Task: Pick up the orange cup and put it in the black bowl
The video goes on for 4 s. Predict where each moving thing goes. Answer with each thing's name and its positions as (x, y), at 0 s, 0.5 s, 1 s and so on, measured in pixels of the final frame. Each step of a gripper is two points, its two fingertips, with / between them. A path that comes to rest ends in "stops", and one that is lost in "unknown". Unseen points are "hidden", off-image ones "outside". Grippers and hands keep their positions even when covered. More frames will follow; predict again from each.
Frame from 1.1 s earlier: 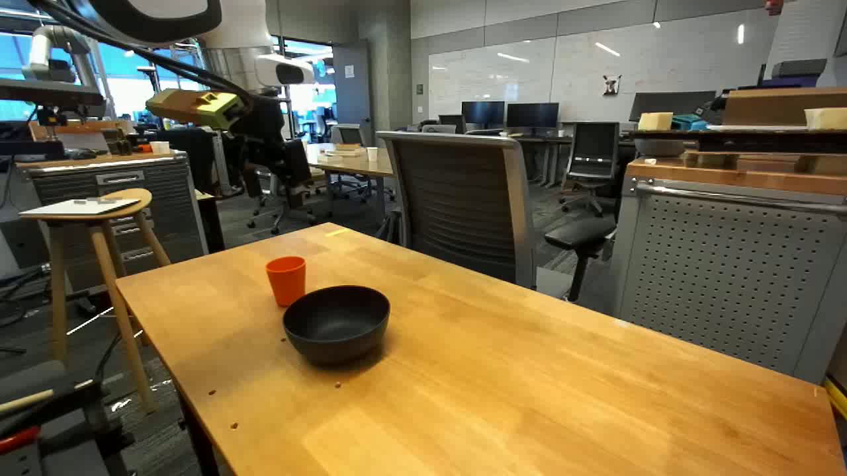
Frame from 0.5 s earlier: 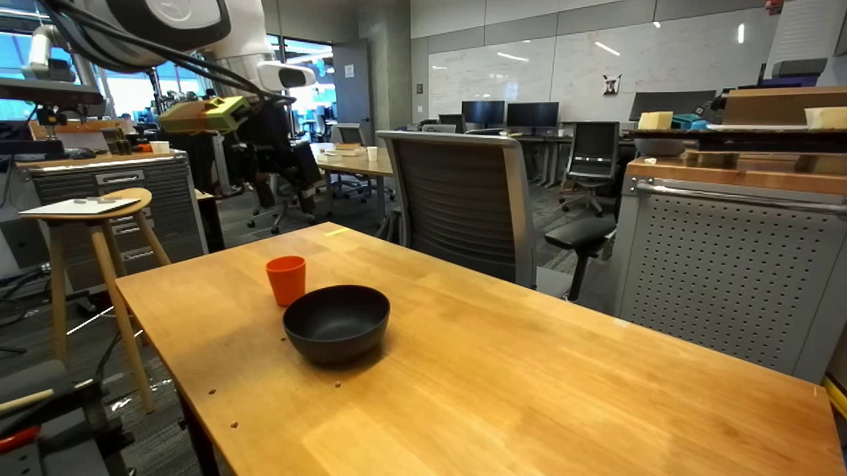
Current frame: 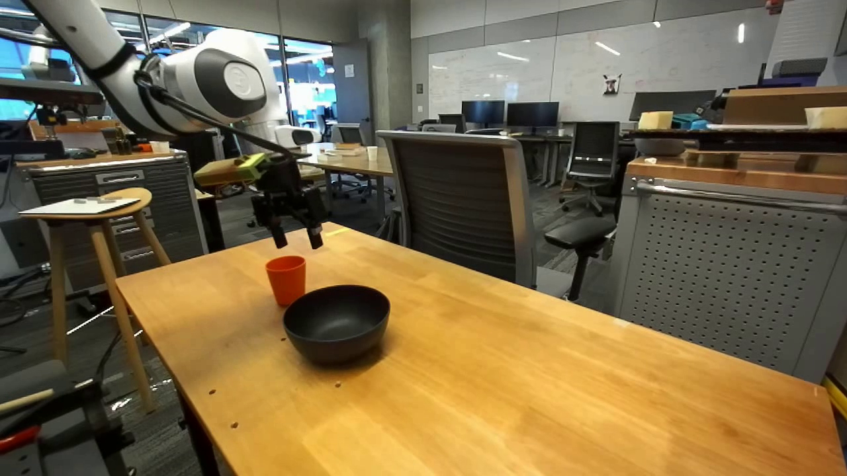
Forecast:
orange cup: (286, 280) (286, 280) (295, 274) (305, 268) (311, 281) (316, 295) (322, 309) (329, 311) (336, 312)
gripper: (318, 247)/(284, 247) (321, 276)/(291, 274) (306, 294)/(295, 290) (314, 279)/(313, 279) (380, 249)/(378, 249) (345, 284)/(344, 284) (340, 326)/(338, 324) (346, 284)/(326, 277) (330, 200)/(299, 192)

